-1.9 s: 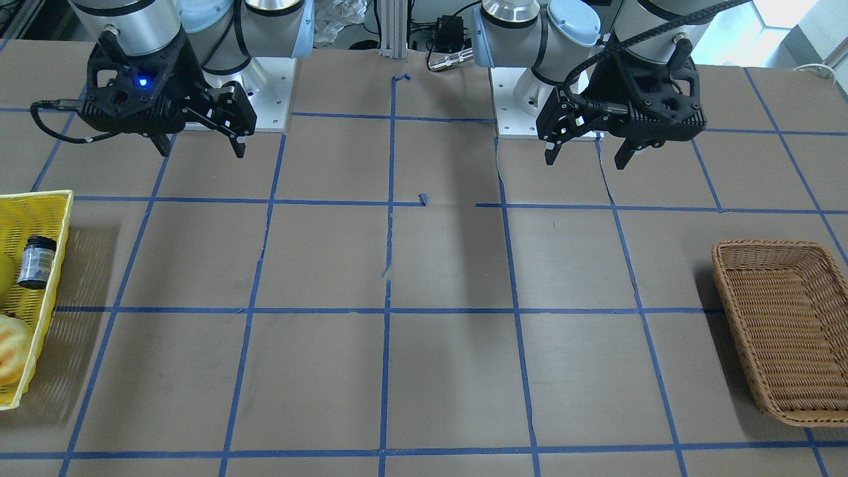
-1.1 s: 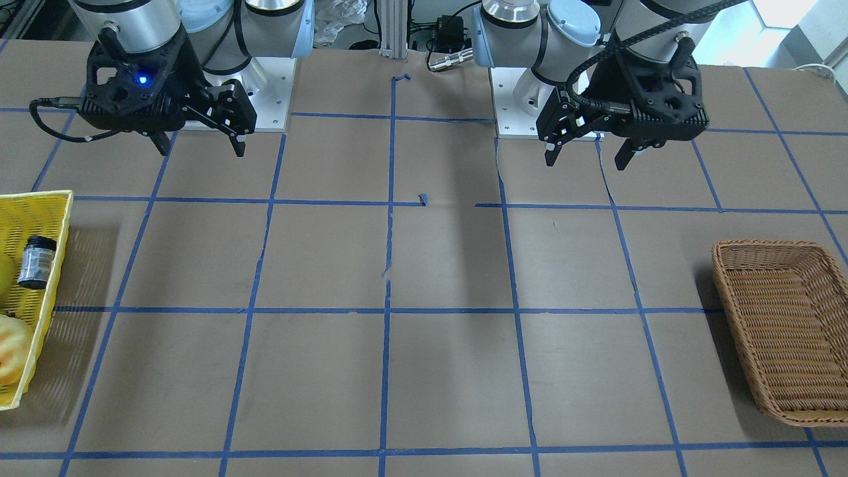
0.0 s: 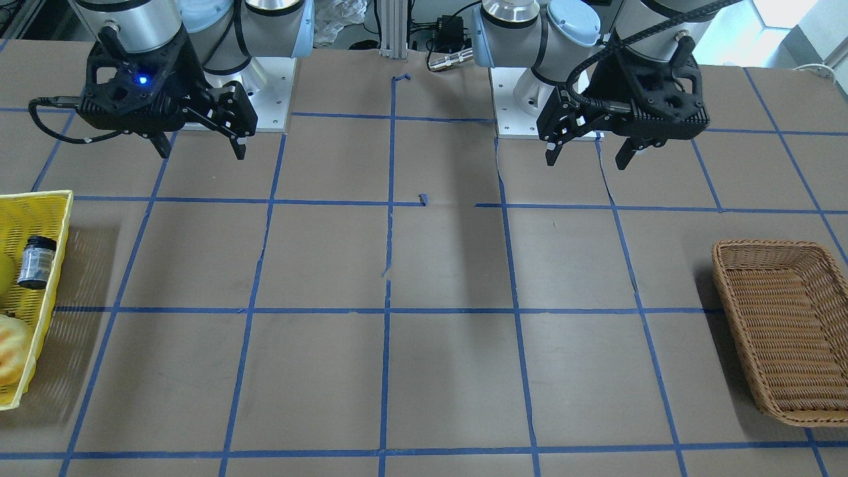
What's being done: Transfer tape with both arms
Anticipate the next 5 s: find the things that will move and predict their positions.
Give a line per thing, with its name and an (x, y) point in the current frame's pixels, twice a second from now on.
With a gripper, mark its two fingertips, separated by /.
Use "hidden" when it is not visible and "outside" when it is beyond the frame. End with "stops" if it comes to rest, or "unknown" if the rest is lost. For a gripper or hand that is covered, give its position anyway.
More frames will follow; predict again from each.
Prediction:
robot's right gripper: (240, 155)/(171, 153) (241, 155)/(173, 154) (241, 155)/(173, 154) (239, 158)/(170, 156) (215, 182)/(147, 178) (80, 196)/(6, 201) outside (2, 235)/outside (9, 242)/outside (17, 249)/outside (11, 248)/outside

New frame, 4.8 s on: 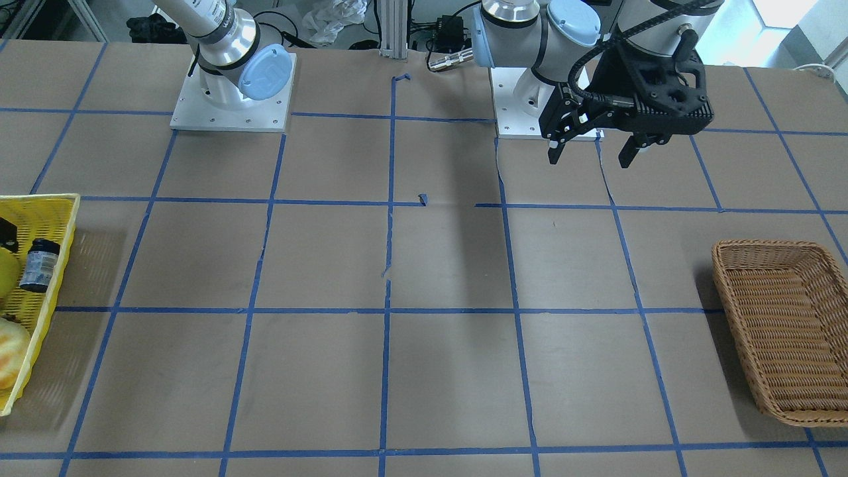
yellow tape roll: (3, 272) (3, 272) (3, 272) (3, 272) (8, 271) (20, 271) (32, 271) (95, 284) (235, 320) (354, 348) (376, 347)
robot's right gripper: (14, 249)/outside (6, 246)/outside (12, 247)/outside (23, 251)/outside (22, 253)/outside (9, 239)/outside outside (162, 280)/(148, 280) (325, 341)/(313, 339) (392, 359)/(380, 355) (415, 359)/(404, 355)

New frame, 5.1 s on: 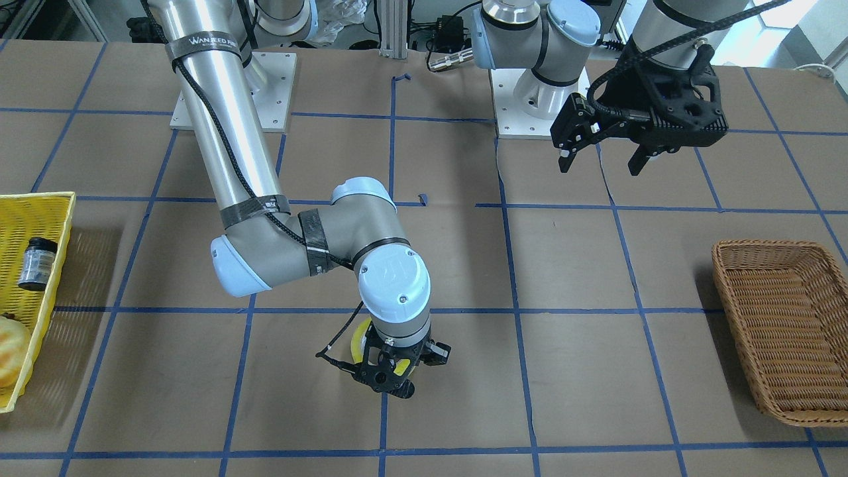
yellow tape roll: (380, 347) (385, 351) (386, 351) (386, 351) (386, 351) (412, 349) (443, 347) (536, 337) (727, 316) (779, 317) (783, 326)
robot's left gripper: (628, 171)/(564, 168) (625, 186)/(562, 185) (586, 237)/(526, 238) (496, 305)/(441, 308) (448, 344)/(397, 345) (418, 349)/(400, 349) (428, 347)/(416, 347) (564, 347)/(550, 347) (768, 325)/(754, 323) (847, 318)/(835, 314) (826, 344)/(814, 340)
robot's right gripper: (417, 358)/(406, 354) (435, 356)/(396, 343) (373, 319)/(313, 311) (262, 234)/(202, 225) (247, 204)/(187, 195) (234, 188)/(171, 179) (230, 176)/(165, 167) stops

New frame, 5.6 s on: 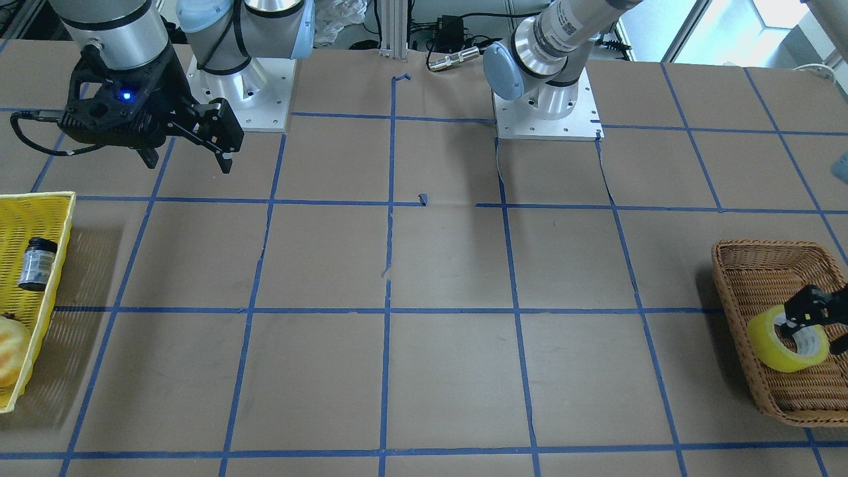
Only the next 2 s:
robot's left gripper: (827, 349)/(782, 334) (685, 286)/(635, 279) (593, 188)/(538, 186) (600, 164)/(547, 165) (603, 163)/(547, 164)

